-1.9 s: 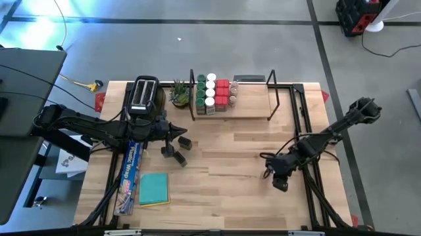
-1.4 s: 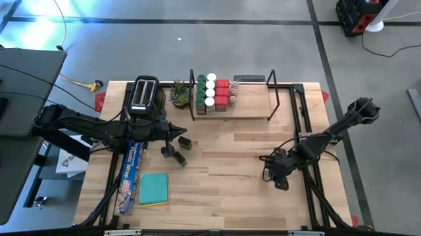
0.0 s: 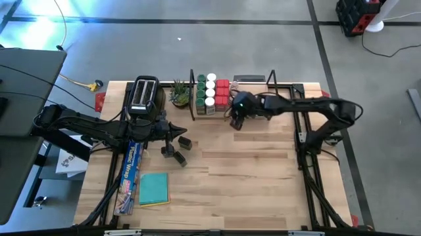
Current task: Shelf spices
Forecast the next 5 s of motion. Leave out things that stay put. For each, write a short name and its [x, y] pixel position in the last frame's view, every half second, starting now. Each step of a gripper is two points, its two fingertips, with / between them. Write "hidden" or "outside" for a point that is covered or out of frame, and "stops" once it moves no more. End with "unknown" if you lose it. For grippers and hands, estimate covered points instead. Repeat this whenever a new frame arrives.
robot's left gripper: [187, 130]/[187, 130] [187, 130]/[187, 130] [187, 130]/[187, 130] [187, 130]/[187, 130] [177, 146]/[177, 146] [171, 146]/[171, 146] [171, 146]/[171, 146] [171, 145]/[171, 145] stops
robot's right gripper: [231, 116]/[234, 110] [228, 112]/[232, 105] [227, 111]/[232, 104] [232, 110]/[237, 102] [207, 144]/[209, 133] [182, 143]/[184, 133] [181, 145]/[183, 137] [185, 146]/[186, 141] [202, 150]/[202, 144] [239, 129]/[239, 124] [246, 90]/[247, 85]

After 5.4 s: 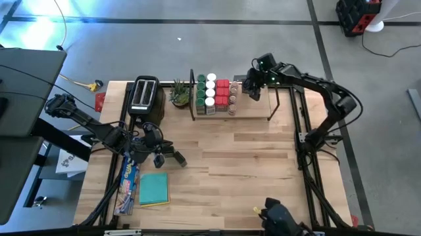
black-lidded spice jar: [180, 159] [180, 159] [180, 159] hidden hidden hidden hidden hidden hidden hidden [249, 101]
robot's left gripper: [173, 143]/[173, 143] [173, 143]/[173, 143] [173, 144]/[173, 144] [166, 133]/[166, 133] [163, 133]/[163, 133] [163, 133]/[163, 133] [163, 133]/[163, 133] [163, 133]/[163, 133] [164, 135]/[164, 135] [171, 140]/[171, 140] [171, 139]/[171, 139]
robot's right gripper: [244, 89]/[246, 84] [244, 92]/[245, 85] [245, 88]/[247, 79] [224, 107]/[226, 96] [190, 170]/[188, 158] [171, 165]/[174, 150] [176, 163]/[182, 152] [184, 163]/[186, 158] [234, 149]/[234, 144] [255, 119]/[256, 114] [252, 104]/[253, 99]

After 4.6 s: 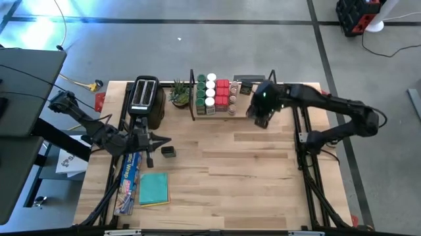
black-lidded spice jar: [252, 110] [248, 99] [245, 96] stops
robot's left gripper: [171, 139]/[171, 139] [172, 139]/[172, 139] [172, 140]/[172, 140] [172, 139]/[172, 139] [172, 139]/[172, 139] [172, 139]/[172, 139] [171, 139]/[171, 139] [159, 153]/[160, 159] [166, 145]/[169, 156] [198, 145]/[198, 145] [167, 145]/[166, 152]
robot's right gripper: [253, 115]/[254, 111] [249, 103]/[250, 99] [245, 101]/[247, 94] [244, 95]/[246, 87] [256, 104]/[258, 99] [252, 97]/[253, 97] [237, 104]/[237, 103] [220, 130]/[220, 129] [221, 138]/[221, 137] [222, 145]/[222, 144] [224, 146]/[225, 145]

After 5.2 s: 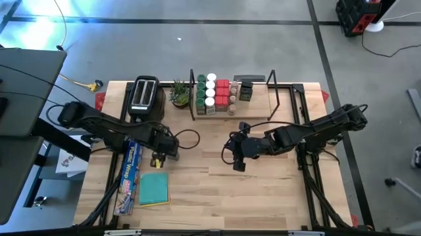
black-lidded spice jar: [172, 155] [182, 153] [200, 152] [215, 152] [225, 151] [230, 151] [230, 151] [230, 150] [230, 149] [238, 138] [251, 111]
robot's left gripper: [166, 143]/[164, 154] [173, 148]/[172, 152] [195, 148]/[194, 153] [210, 148]/[210, 153] [226, 143]/[226, 149] [226, 141]/[225, 151] [202, 130]/[204, 141] [181, 131]/[186, 141] stops
robot's right gripper: [224, 147]/[225, 146] [224, 147]/[225, 146] [226, 147]/[226, 146] [228, 147]/[228, 146] [249, 155]/[250, 154] [250, 157]/[250, 156] [229, 156]/[232, 148] [228, 154]/[231, 143] [228, 151]/[230, 146] [240, 140]/[242, 135] [251, 111]/[253, 106]

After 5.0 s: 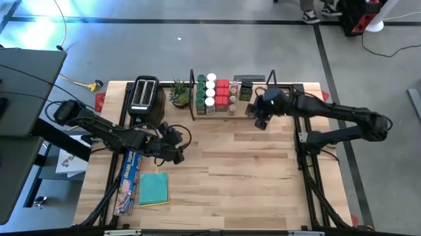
black-lidded spice jar: [251, 111] [248, 108] [246, 105] [247, 105] [247, 105] [247, 104] [249, 101] hidden hidden hidden hidden
robot's right gripper: [251, 112]/[253, 107] [246, 108]/[248, 102] [242, 104]/[243, 96] [248, 118]/[249, 112] [250, 111]/[251, 109] [256, 110]/[257, 108] [255, 106]/[256, 104] [248, 108]/[249, 106] [253, 105]/[254, 104] [251, 112]/[252, 110] [254, 104]/[255, 102]

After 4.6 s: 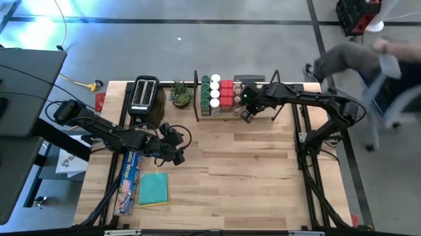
robot's left gripper: [184, 134]/[188, 144] [184, 134]/[188, 144] [184, 134]/[188, 144] [184, 135]/[188, 144] [180, 129]/[185, 139] [165, 117]/[165, 118] [163, 100]/[163, 100] [145, 106]/[145, 106] [161, 114]/[161, 114] [164, 119]/[164, 119] [165, 120]/[165, 120]
robot's right gripper: [249, 109]/[250, 108] [256, 104]/[258, 102] [244, 108]/[245, 106] [252, 102]/[253, 100] [250, 112]/[250, 110] [267, 130]/[266, 128] [266, 138]/[266, 136] [266, 144]/[265, 142] stops

